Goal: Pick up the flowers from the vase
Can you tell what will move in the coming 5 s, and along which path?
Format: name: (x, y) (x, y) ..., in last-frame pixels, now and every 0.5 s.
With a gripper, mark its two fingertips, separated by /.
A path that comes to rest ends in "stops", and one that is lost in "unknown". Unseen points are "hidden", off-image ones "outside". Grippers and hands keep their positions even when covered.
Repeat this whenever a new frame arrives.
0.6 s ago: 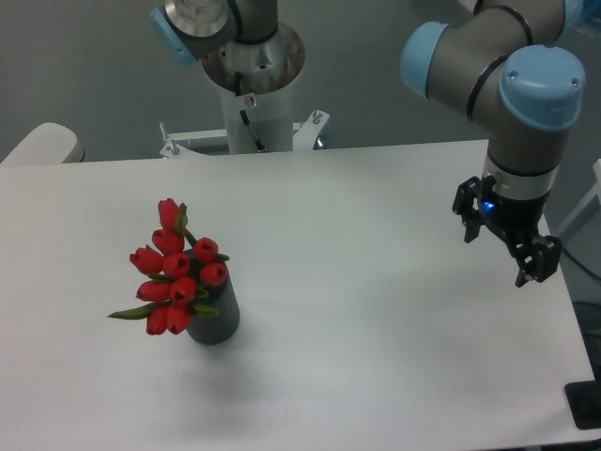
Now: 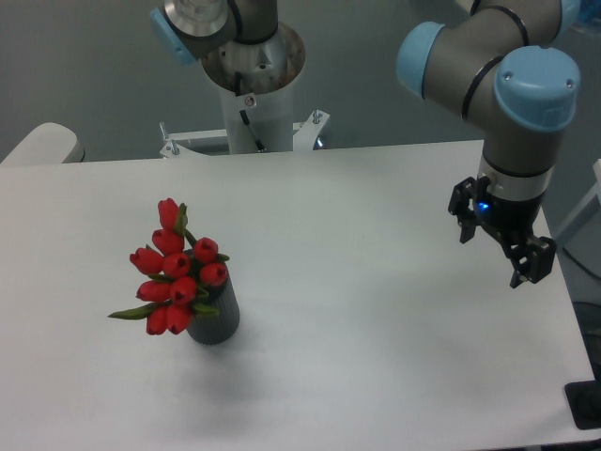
gripper: (518, 280)/(470, 240) (485, 279)/(440, 238) (443, 283)/(387, 249) (408, 288)/(344, 260) (353, 288)/(297, 254) (297, 273)/(248, 235) (237, 270)/(200, 226) (222, 275)/(183, 230) (220, 281)/(182, 236) (213, 286)/(174, 242) (198, 294)/(161, 249)

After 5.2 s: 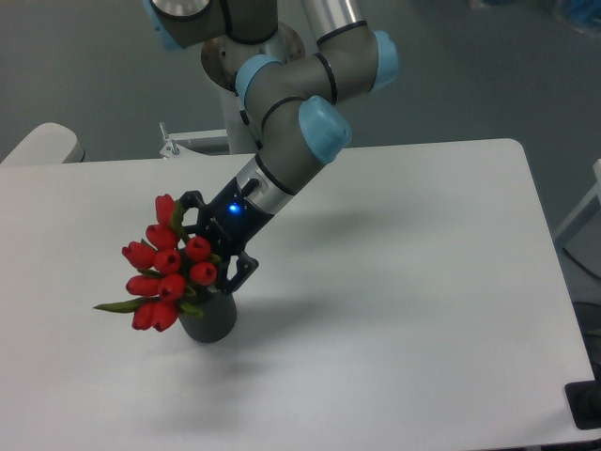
red tulip bouquet: (168, 271) (175, 271) (182, 266) (185, 252) (175, 233) (169, 210) (196, 179) (270, 164) (393, 210) (474, 286) (484, 298)
gripper: (196, 295)/(162, 253) (190, 290)/(172, 269) (197, 287)/(183, 271) (199, 272)/(185, 257) (182, 255)/(166, 238) (176, 241)/(158, 223) (195, 222)/(175, 204) (251, 200)/(227, 183) (389, 263)/(364, 249) (465, 319)/(439, 308) (468, 325)/(443, 313)

